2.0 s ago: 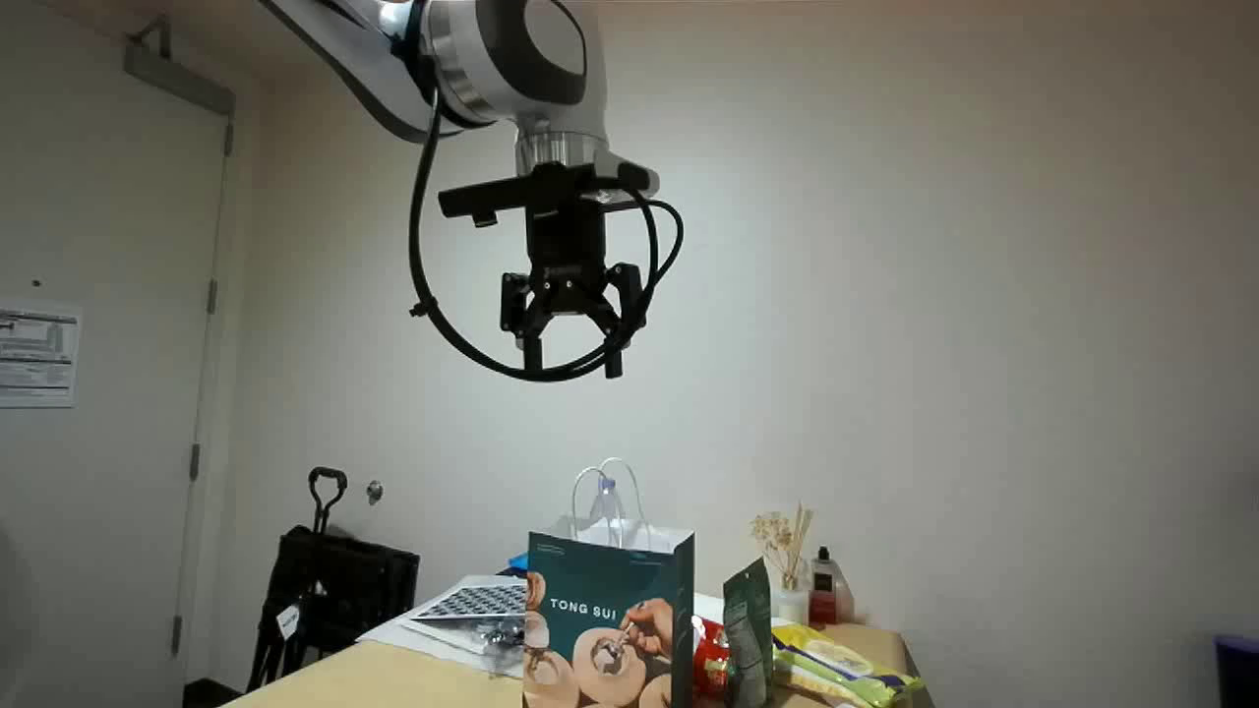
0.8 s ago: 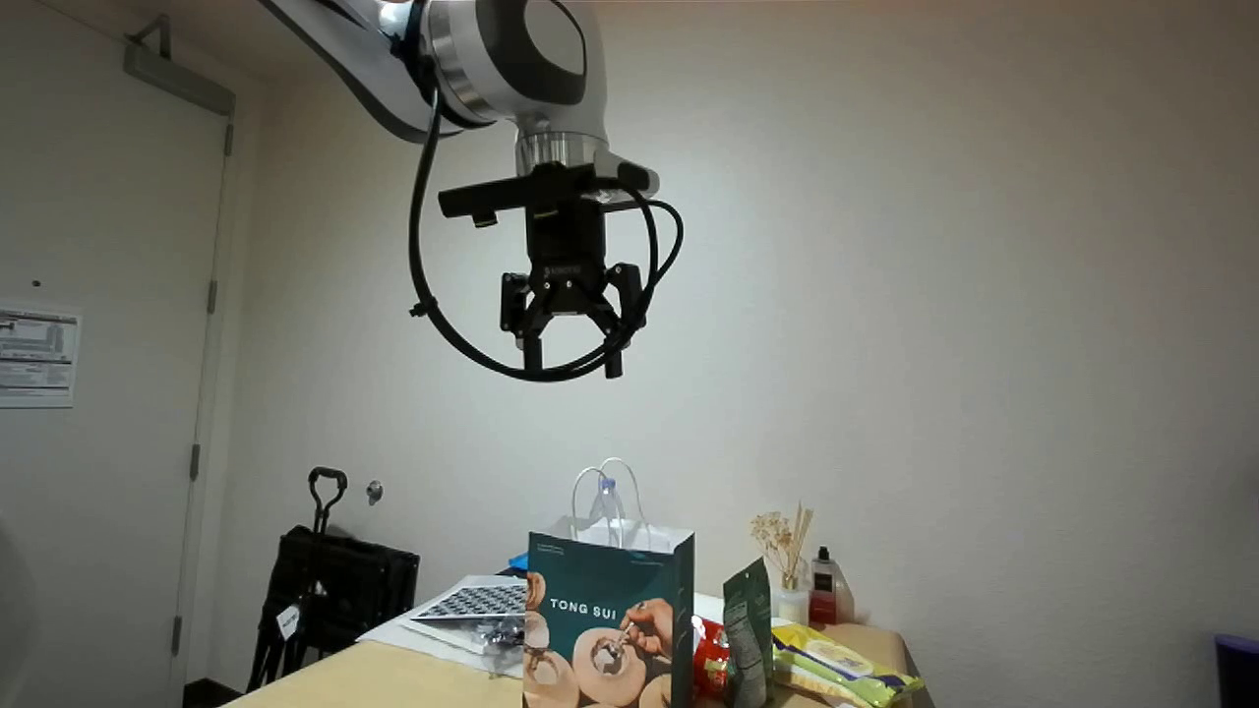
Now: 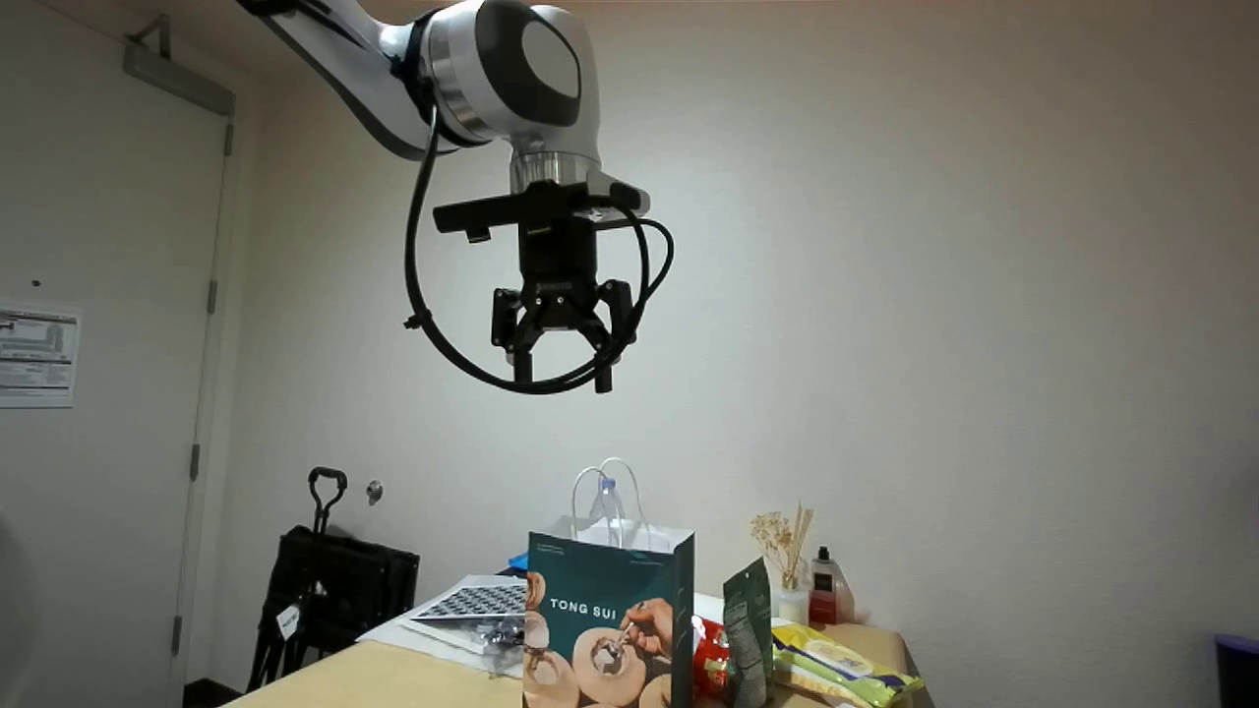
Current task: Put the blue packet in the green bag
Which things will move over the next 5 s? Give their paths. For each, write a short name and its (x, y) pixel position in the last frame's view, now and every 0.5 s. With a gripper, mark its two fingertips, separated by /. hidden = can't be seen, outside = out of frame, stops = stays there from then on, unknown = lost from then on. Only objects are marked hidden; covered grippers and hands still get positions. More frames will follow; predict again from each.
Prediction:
gripper: (602, 393)/(529, 392) (599, 395)/(527, 393) (547, 467)/(471, 466) (538, 483)/(460, 483) (487, 535)/(424, 529) (460, 561)/(408, 553) (446, 568)/(400, 553) (405, 618)/(363, 598) (393, 632)/(350, 613) (381, 664)/(330, 645) outside

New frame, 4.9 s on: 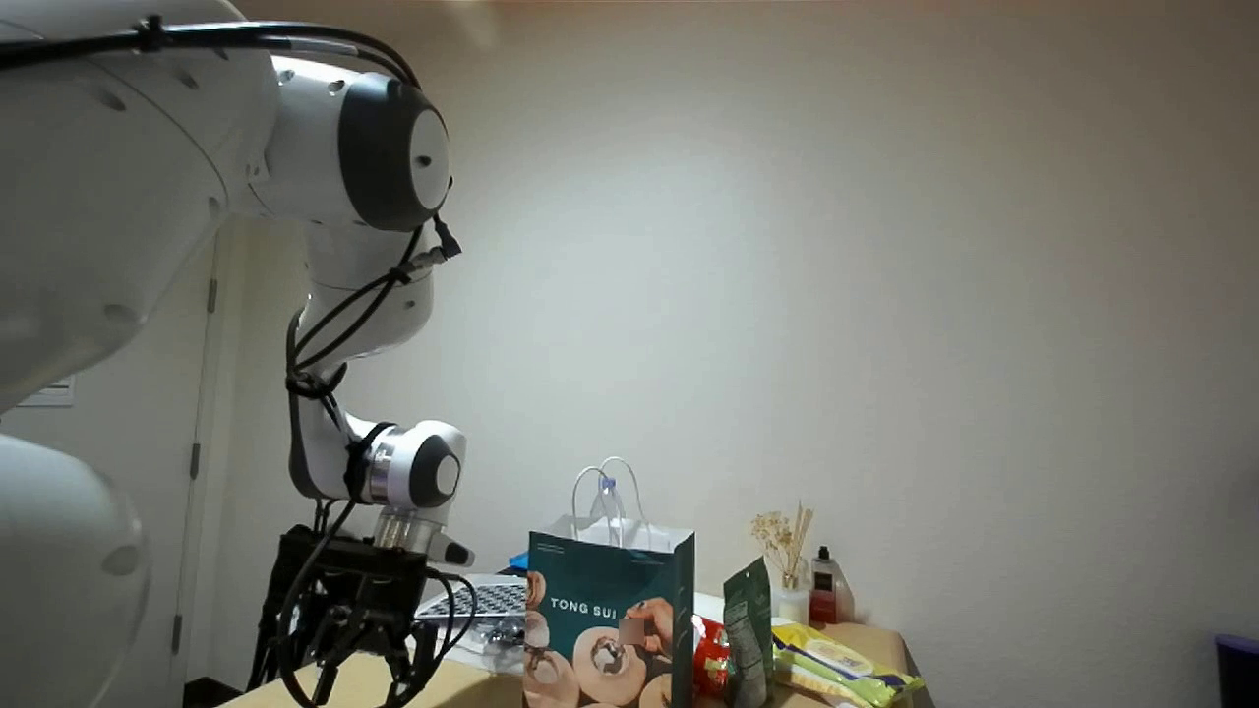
gripper: outside/(322, 706) outside (413, 686)/(346, 692) (412, 689)/(346, 695) outside outside outside (404, 691)/(402, 692) (420, 560)/(418, 560) (417, 542)/(416, 542) (431, 563)/(414, 568)

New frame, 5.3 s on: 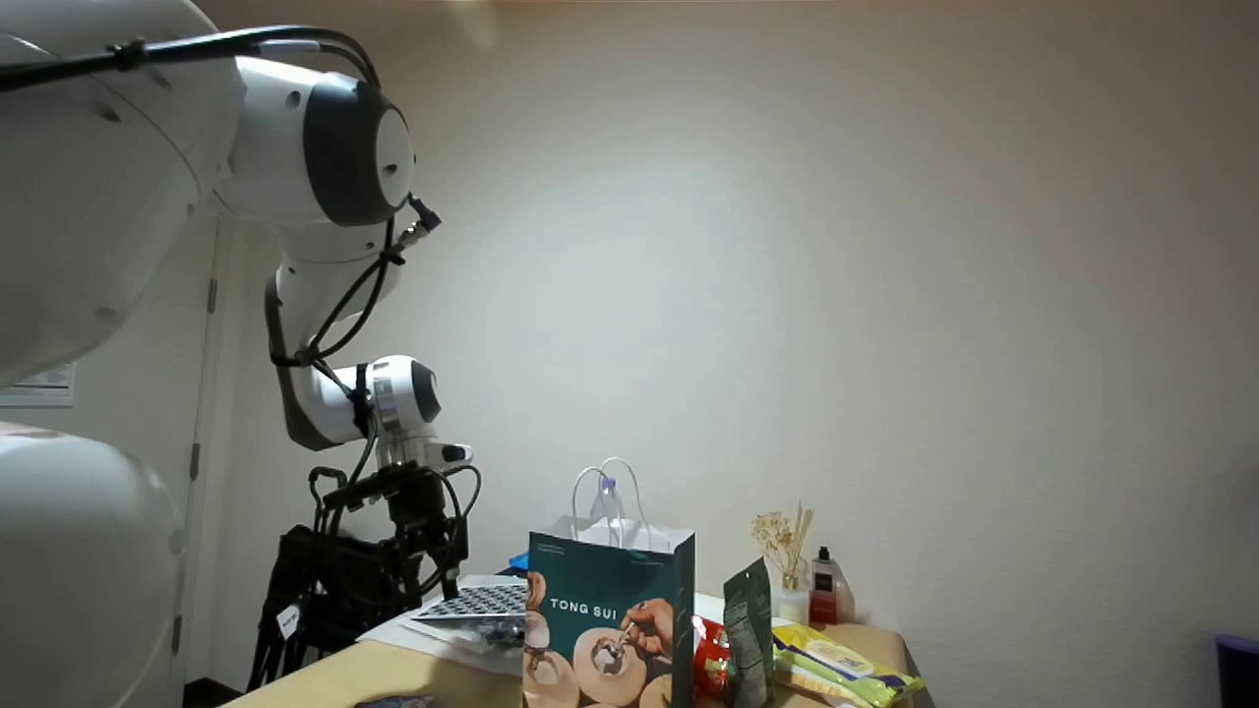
blue packet: (397, 704) (397, 704) (397, 704) (397, 704) (397, 704) (408, 704) (409, 704) (417, 703) stops
gripper: (451, 599)/(419, 608) (460, 603)/(413, 617) (453, 665)/(397, 673) (456, 690)/(399, 697) outside outside (443, 706)/outside (485, 680)/(443, 684) (500, 672)/(447, 678) (482, 706)/outside outside

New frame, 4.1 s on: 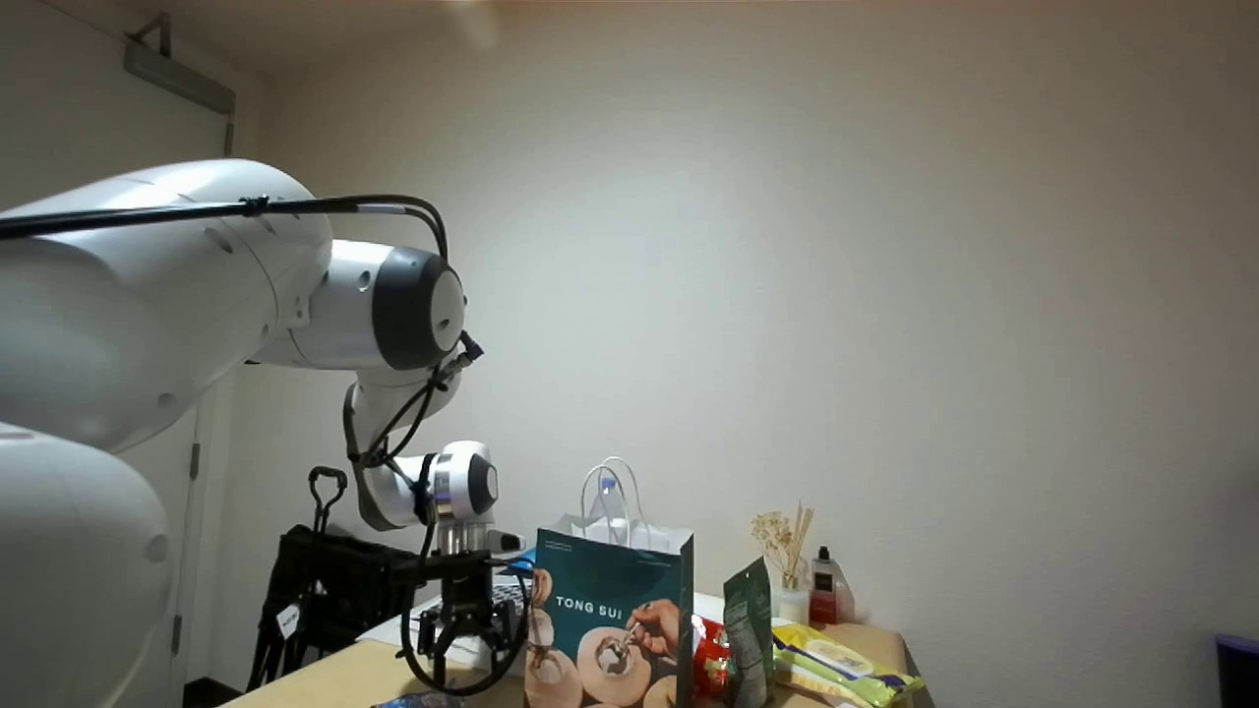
blue packet: (419, 702) (421, 701) (424, 700) (436, 672) (454, 625) (472, 578) (495, 535) (520, 494) (545, 452) (562, 454) (518, 568)
gripper: (496, 681)/(444, 686) outside (471, 706)/(468, 706) (466, 664)/(463, 664) (454, 548)/(453, 549) (465, 562)/(463, 562) (507, 467)/(506, 468) (522, 441)/(522, 442) (536, 431)/(536, 432) (545, 426)/(546, 427) (535, 459)/(540, 463)

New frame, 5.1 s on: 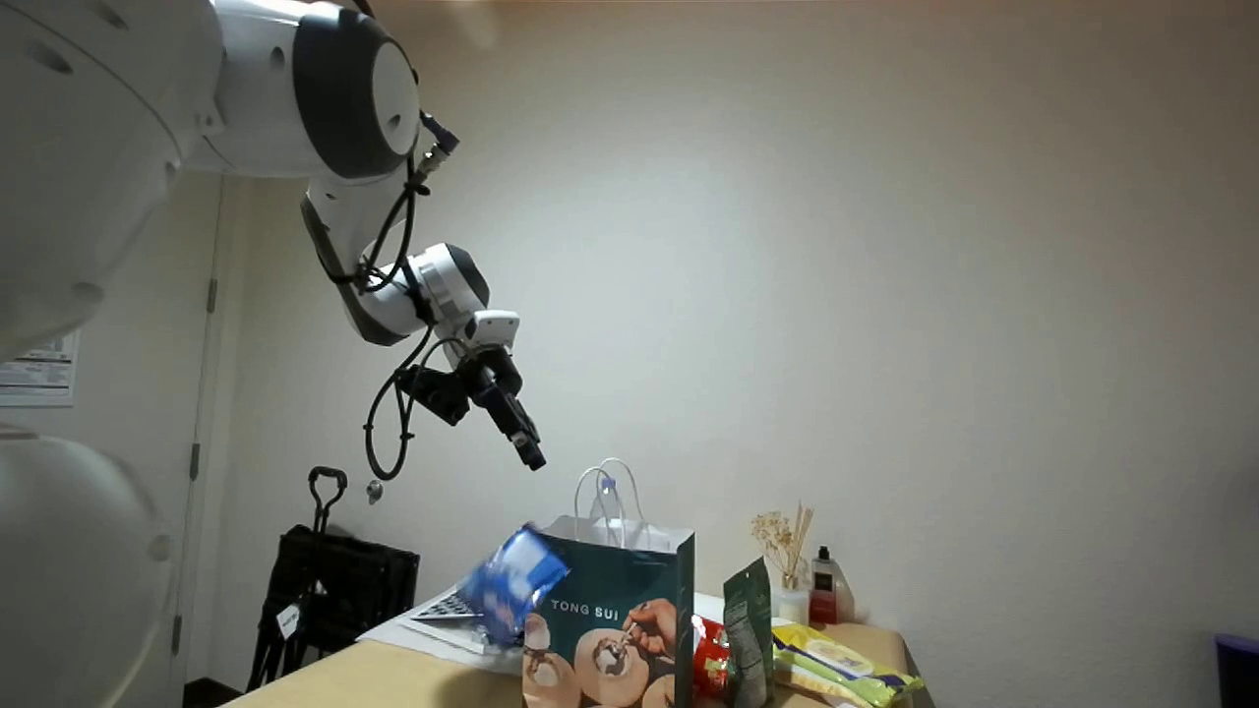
gripper: (535, 460)/(541, 465) (525, 452)/(543, 466) (510, 453)/(534, 473) (421, 535)/(438, 554) (410, 548)/(429, 571) (387, 652)/(393, 663) outside outside outside outside outside

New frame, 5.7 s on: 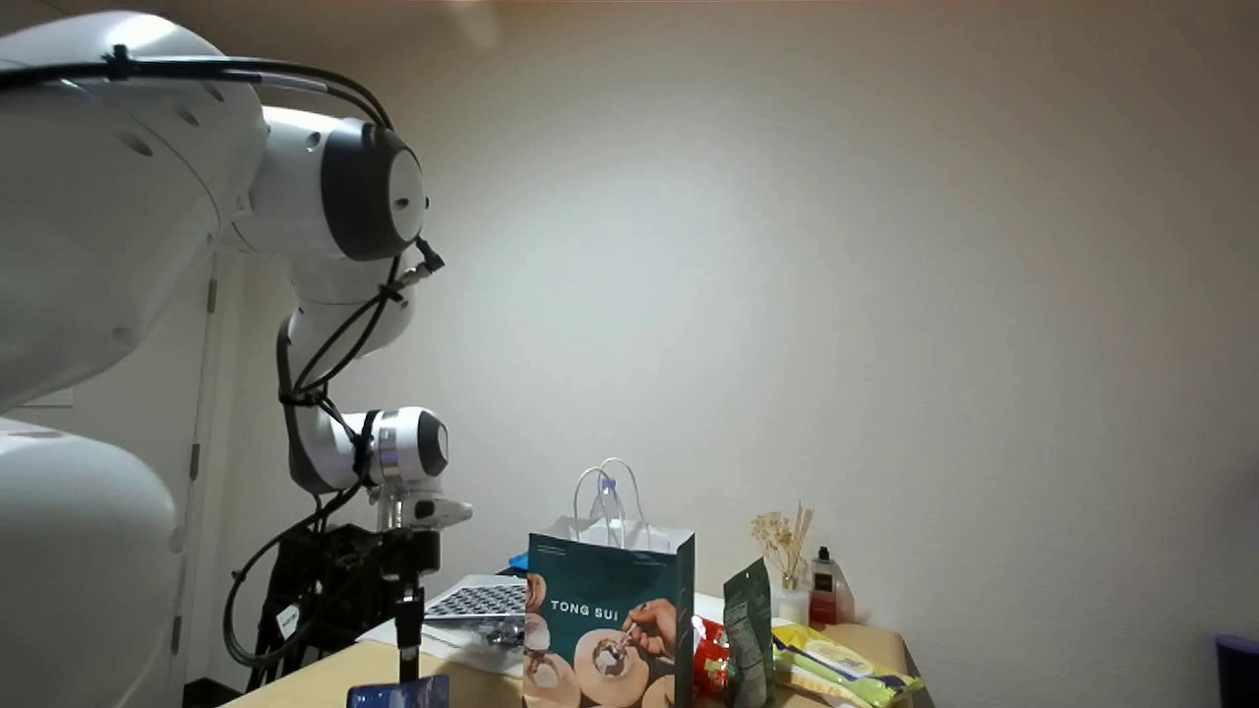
blue packet: (399, 698) (408, 611) (446, 577) (507, 517) (488, 670) (482, 688) stops
gripper: (411, 683)/(411, 683) (409, 576)/(409, 576) (438, 553)/(438, 553) (505, 433)/(505, 433) (517, 413)/(517, 413) (501, 428)/(507, 427) (478, 469)/(492, 465) (463, 483)/(479, 480) (419, 599)/(431, 602) (421, 615)/(432, 623) (445, 638)/(454, 646)

